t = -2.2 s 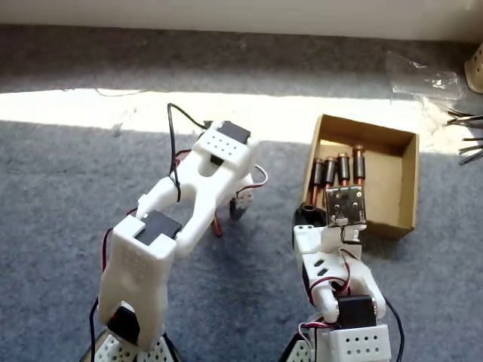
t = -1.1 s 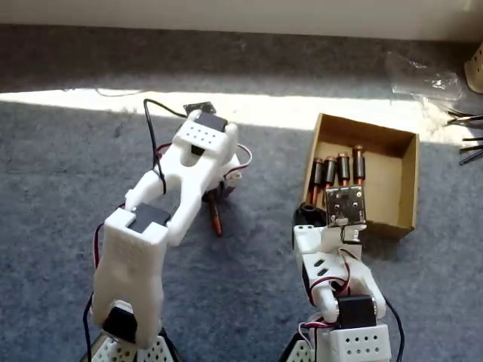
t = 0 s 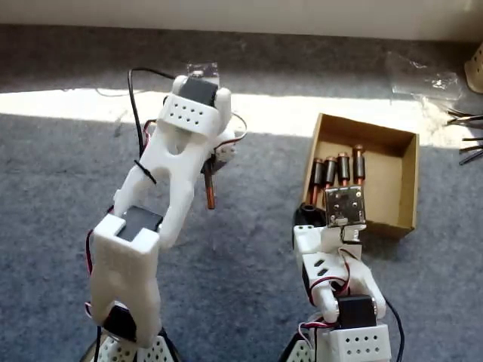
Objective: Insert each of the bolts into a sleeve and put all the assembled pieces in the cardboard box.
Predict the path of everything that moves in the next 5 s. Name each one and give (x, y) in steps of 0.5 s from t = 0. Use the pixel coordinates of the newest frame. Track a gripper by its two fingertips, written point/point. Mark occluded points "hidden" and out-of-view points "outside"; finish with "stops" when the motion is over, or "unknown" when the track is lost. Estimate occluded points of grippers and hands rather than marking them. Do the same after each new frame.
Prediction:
copper-colored hex bolt: (208, 181) (197, 146) (184, 145) (174, 142) (179, 139) (201, 144) (218, 151) (219, 160) (216, 164) (218, 162) (221, 162)
black cylindrical sleeve: (307, 214) (296, 216) (261, 212) (233, 207) (229, 201) stops
left gripper: (202, 169)/(214, 169) (191, 128)/(208, 131) (177, 133)/(194, 135) (165, 136)/(184, 138) (170, 133)/(190, 135) (192, 138)/(213, 141) (210, 145)/(231, 149) (211, 153)/(232, 158) (208, 157)/(229, 162) (209, 155)/(230, 159) (212, 156)/(232, 159)
right gripper: (298, 211)/(315, 210) (286, 213)/(303, 207) (250, 210)/(267, 201) (220, 206)/(237, 195) (217, 197)/(234, 189) stops

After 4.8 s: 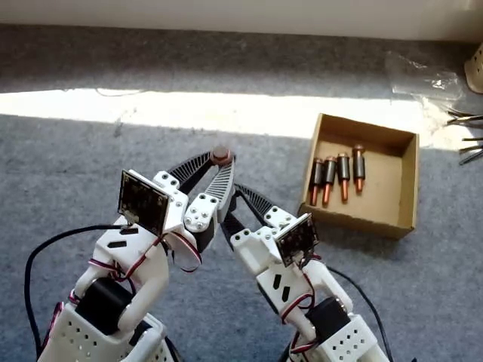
copper-colored hex bolt: (221, 161) (220, 164) (220, 167) (223, 176) (225, 185) (227, 194) (227, 197) (231, 193) (252, 186) (272, 185) (312, 172)
black cylindrical sleeve: (229, 198) (229, 198) (229, 198) (228, 199) (227, 200) (228, 200) (229, 200) (232, 197) (253, 190) (272, 190) (312, 178)
left gripper: (213, 155)/(233, 158) (211, 158)/(231, 161) (212, 162)/(232, 165) (214, 168)/(241, 174) (216, 174)/(250, 182) (211, 167)/(248, 180) (202, 157)/(240, 169) (144, 138)/(156, 141) (135, 156)/(140, 157) (136, 183)/(141, 184) (137, 196)/(142, 197)
right gripper: (218, 194)/(235, 186) (218, 194)/(234, 186) (217, 195)/(234, 186) (217, 195)/(234, 186) (217, 195)/(234, 186) (218, 194)/(235, 186) (218, 194)/(235, 186) (221, 192)/(239, 184) (241, 184)/(261, 178) (261, 183)/(281, 177) (301, 171)/(322, 166)

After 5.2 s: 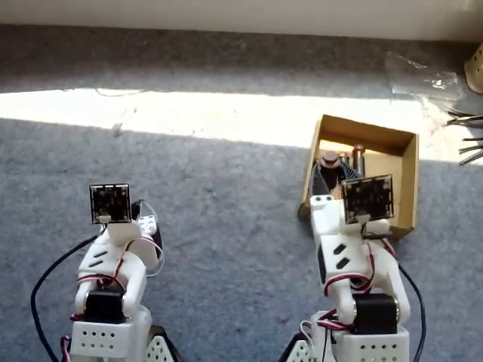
copper-colored hex bolt: (329, 166) (367, 151) hidden hidden hidden hidden hidden hidden (368, 183) stops
black cylindrical sleeve: (329, 173) (367, 152) hidden hidden hidden hidden hidden hidden (368, 176) stops
left gripper: (138, 201)/(143, 201) (138, 224)/(143, 224) (149, 256)/(154, 256) (149, 256)/(154, 256) (148, 255)/(153, 256) (148, 255)/(153, 255) (146, 254)/(151, 254) (141, 253)/(147, 253) stops
right gripper: (318, 165)/(340, 161) (355, 146)/(376, 148) (365, 160)/(383, 160) (365, 174)/(382, 174) (361, 164)/(382, 164) (357, 154)/(382, 154) (351, 154)/(375, 154) (342, 169)/(357, 169) (335, 184)/(343, 187) (326, 202)/(332, 201) (312, 221)/(317, 219)

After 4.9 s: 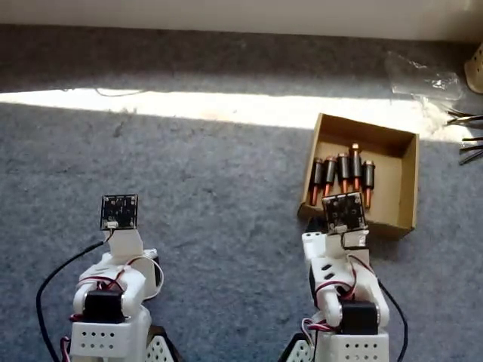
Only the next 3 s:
right gripper: (312, 219)/(318, 218) (310, 227)/(315, 226) (308, 244)/(313, 243) (308, 251)/(313, 250) stops

